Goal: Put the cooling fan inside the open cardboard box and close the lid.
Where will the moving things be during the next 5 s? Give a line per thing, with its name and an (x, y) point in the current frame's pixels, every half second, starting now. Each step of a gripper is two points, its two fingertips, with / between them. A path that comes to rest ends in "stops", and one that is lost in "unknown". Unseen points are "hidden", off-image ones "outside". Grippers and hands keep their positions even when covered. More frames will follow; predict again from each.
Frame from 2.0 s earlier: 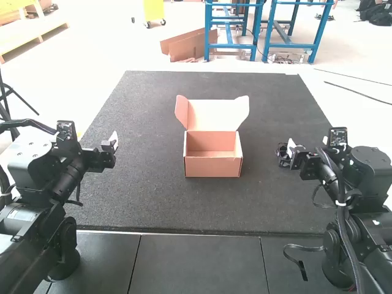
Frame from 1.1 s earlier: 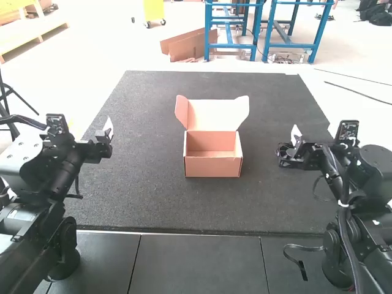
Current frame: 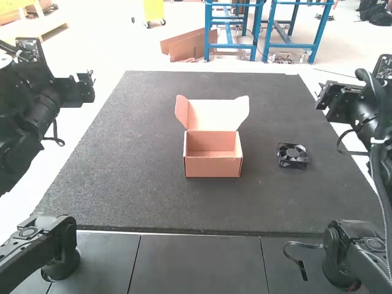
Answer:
robot's left gripper: (58, 69)/(98, 71) (66, 78)/(104, 81) (72, 83)/(109, 87) (89, 88)/(122, 89) (91, 90)/(123, 90) (92, 90)/(124, 91) (93, 93)/(125, 93) (93, 97)/(125, 98) (93, 98)/(125, 99) (93, 100)/(125, 100) (94, 105)/(126, 105)
robot's right gripper: (320, 83)/(358, 86) (313, 85)/(348, 92) (308, 108)/(342, 111) (311, 126)/(344, 129) (315, 139)/(345, 142) (309, 140)/(337, 142) (305, 147)/(331, 149) (304, 151)/(330, 153) (305, 156)/(328, 157) (312, 157)/(312, 157) (313, 152)/(313, 152)

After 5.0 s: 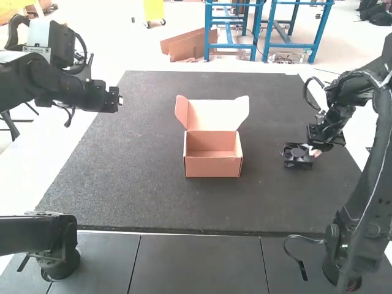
black cooling fan: (298, 156) (292, 121) (262, 106) (232, 113) (212, 127) (208, 136) (211, 142) (212, 153) (211, 157) stops
robot's left gripper: (94, 103)/(126, 104) (96, 117)/(127, 118) (92, 121)/(124, 124) (89, 121)/(121, 124) (87, 120)/(120, 123) (85, 119)/(118, 122) (85, 120)/(118, 124) (82, 105)/(116, 108) (97, 105)/(127, 109) (118, 91)/(146, 96) (135, 89)/(160, 94)
robot's right gripper: (312, 154)/(312, 154) (316, 119)/(316, 119) (280, 102)/(280, 102) (249, 112)/(249, 112) (226, 128)/(226, 128) (221, 132)/(221, 132) (224, 136)/(224, 136) (214, 138)/(230, 139) (232, 92)/(257, 96) (241, 90)/(266, 89) (233, 93)/(256, 92)

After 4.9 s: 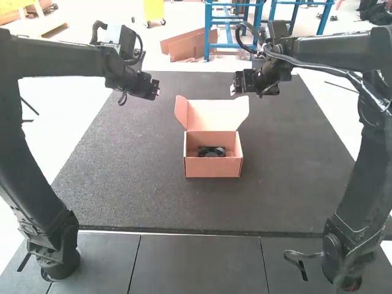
robot's left gripper: (134, 88)/(160, 93) (142, 88)/(167, 93) (157, 94)/(181, 99) (161, 97)/(184, 100) (161, 97)/(185, 100) (165, 98)/(189, 101) (168, 102)/(191, 105) (166, 101)/(190, 104) (168, 101)/(192, 104) (168, 103)/(191, 105) (171, 113)/(193, 114)
robot's right gripper: (233, 93)/(257, 92) (233, 99)/(255, 98) (232, 99)/(253, 100) (234, 99)/(248, 100) (240, 98)/(245, 98) (243, 98)/(243, 98) (242, 98)/(242, 98) (247, 101)/(247, 101) (247, 105)/(247, 105) (244, 115)/(244, 115) (245, 124)/(245, 124)

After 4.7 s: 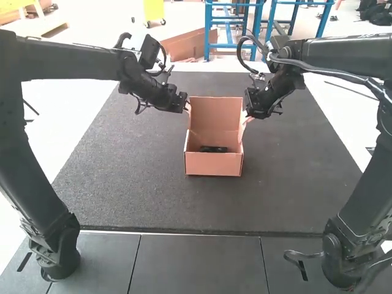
cardboard box with hinged lid: (214, 137) (215, 141) (215, 146) (215, 146) (215, 147) (216, 147) (215, 153) stops
robot's left gripper: (169, 108)/(192, 110) (169, 116)/(191, 118) (163, 126)/(186, 128) (157, 111)/(182, 115) (171, 93)/(196, 97) (186, 105)/(209, 111) (192, 125)/(216, 130) (191, 142)/(213, 147) (195, 125)/(218, 129) (181, 60)/(209, 65) (130, 59)/(163, 62)
robot's right gripper: (244, 121)/(244, 121) (245, 129)/(245, 129) (246, 143)/(246, 143) (233, 134)/(256, 135) (272, 98)/(300, 97) (287, 101)/(315, 101) (283, 100)/(311, 102) (281, 106)/(308, 108) (281, 108)/(308, 109) (281, 67)/(309, 69) (286, 84)/(316, 87)

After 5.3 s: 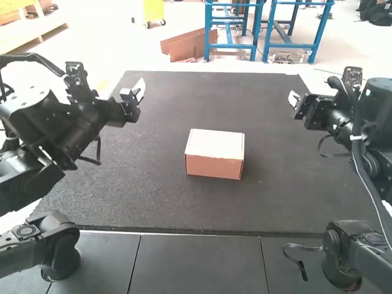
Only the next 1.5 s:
robot's left gripper: (117, 84)/(149, 88) (107, 113)/(138, 118) (92, 124)/(125, 126) (85, 133)/(118, 132)
robot's right gripper: (292, 97)/(324, 99) (296, 107)/(329, 108) (289, 129)/(320, 129) (285, 137)/(315, 134)

